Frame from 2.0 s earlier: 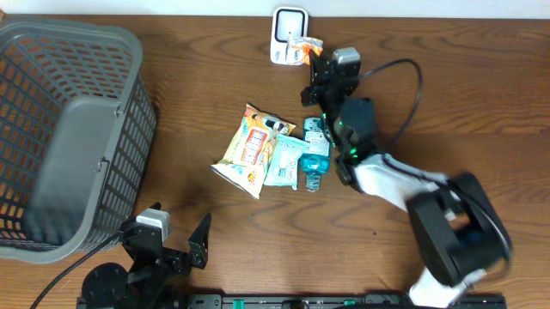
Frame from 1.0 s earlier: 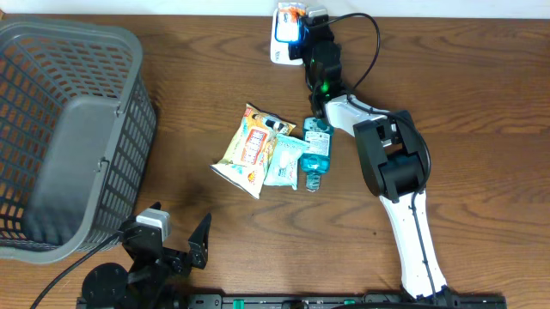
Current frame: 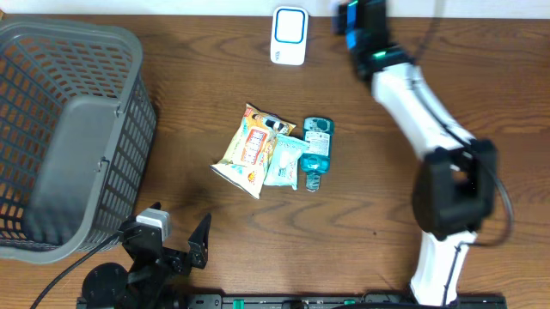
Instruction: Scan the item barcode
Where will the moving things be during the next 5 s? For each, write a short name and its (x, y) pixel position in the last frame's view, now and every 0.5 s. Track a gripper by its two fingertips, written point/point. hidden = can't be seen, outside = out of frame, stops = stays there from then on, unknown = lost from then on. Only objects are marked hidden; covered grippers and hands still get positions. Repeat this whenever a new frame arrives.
robot's right gripper: outside (543, 83)/(543, 83) outside outside (512, 32)/(529, 60) (341, 57)/(368, 62) (297, 126)/(336, 115) (298, 155)/(336, 146) (294, 164)/(332, 156) (304, 166)/(344, 161) (302, 137)/(333, 141)

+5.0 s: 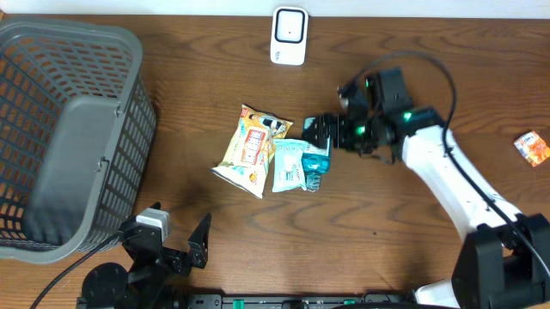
teal mouthwash bottle: (316, 151) (316, 151) (314, 151) (311, 151) (319, 159) (336, 173) (335, 173) (331, 172) (328, 170) (341, 170) (345, 172)
robot's right gripper: (302, 137)/(333, 141) (306, 153)/(335, 162) (304, 155)/(324, 165) (304, 157)/(309, 160) (325, 164)/(331, 166) (331, 166)/(351, 165) (333, 169)/(367, 178) (329, 184)/(346, 189) (324, 183)/(328, 184) (349, 177)/(356, 178) (345, 178)/(369, 181)

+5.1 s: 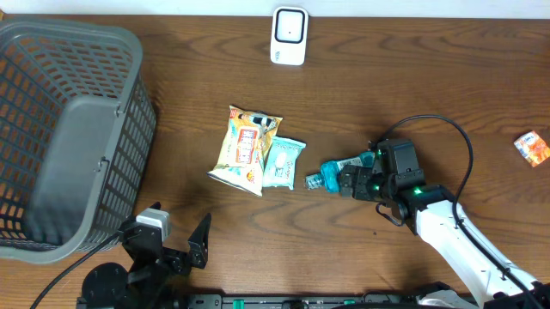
teal mouthwash bottle: (345, 173) (343, 173) (338, 169) (328, 162) (325, 160) (325, 160) (324, 162) (331, 161) (344, 158) (347, 157) (342, 156)
robot's right gripper: (337, 176)/(373, 181) (325, 149)/(349, 157) (300, 174)/(302, 174) (321, 186)/(329, 187) (318, 165)/(352, 162) (310, 155)/(342, 153) (311, 167)/(334, 158) (312, 168)/(330, 160) (343, 162)/(364, 153) (351, 153)/(365, 147) (346, 153)/(357, 148)

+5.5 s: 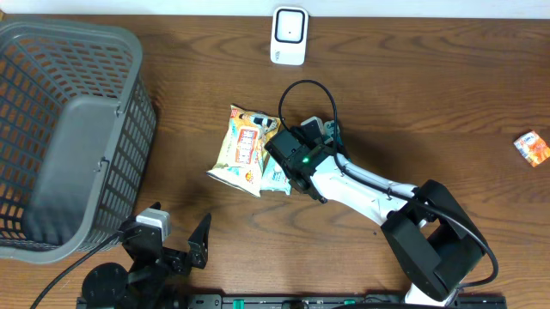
teal mouthwash bottle: (338, 155) (328, 155) (322, 154) (316, 157) (313, 175) (312, 182) (317, 165) (320, 153) (318, 157) stops
light blue wipes pack: (281, 167) (281, 167) (281, 167) (279, 169) (274, 175) (272, 179) stops
robot's right gripper: (329, 156)/(341, 151) (317, 158)/(332, 152) (316, 156)/(329, 151) (309, 153)/(314, 151) (305, 182)/(319, 178) (304, 185)/(312, 183) (311, 169)/(318, 166) (311, 150)/(323, 143) (306, 150)/(322, 142) (305, 168)/(335, 154) (304, 170)/(340, 160)

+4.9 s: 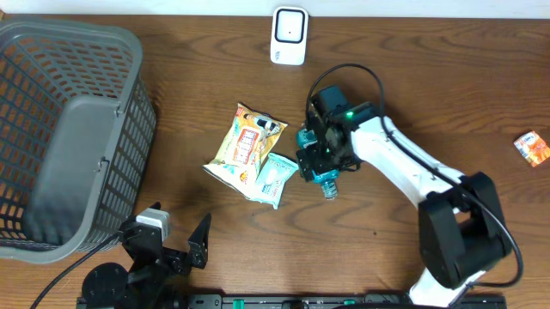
teal mouthwash bottle: (318, 160) (317, 159) (316, 160) (315, 160) (326, 158) (315, 169) (316, 185) (316, 185) (315, 186) (314, 186) (309, 187)
light blue wipes pack: (272, 179) (272, 179) (272, 179) (272, 179) (272, 179) (271, 183) (264, 196) stops
robot's right gripper: (302, 173)/(338, 161) (309, 173)/(341, 169) (309, 174)/(322, 173) (315, 172)/(321, 172) (326, 166)/(333, 165) (313, 165)/(319, 163) (307, 179)/(313, 175) (312, 190)/(346, 179) (313, 200)/(346, 192) (305, 200)/(336, 192) (302, 206)/(319, 203)

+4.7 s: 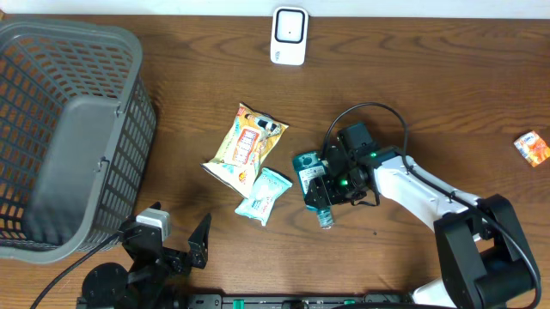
teal mouthwash bottle: (314, 186) (305, 188) (306, 184) (308, 172) (314, 168) (303, 185) (307, 186) (311, 186) (309, 189) (307, 191) (306, 192)
robot's right gripper: (307, 202)/(330, 197) (303, 206)/(312, 205) (304, 201)/(313, 199) (307, 186)/(316, 183) (314, 180)/(322, 177) (303, 203)/(317, 193) (314, 203)/(320, 199) (312, 201)/(318, 197) (313, 211)/(331, 200) (316, 211)/(323, 207) (301, 211)/(308, 207)

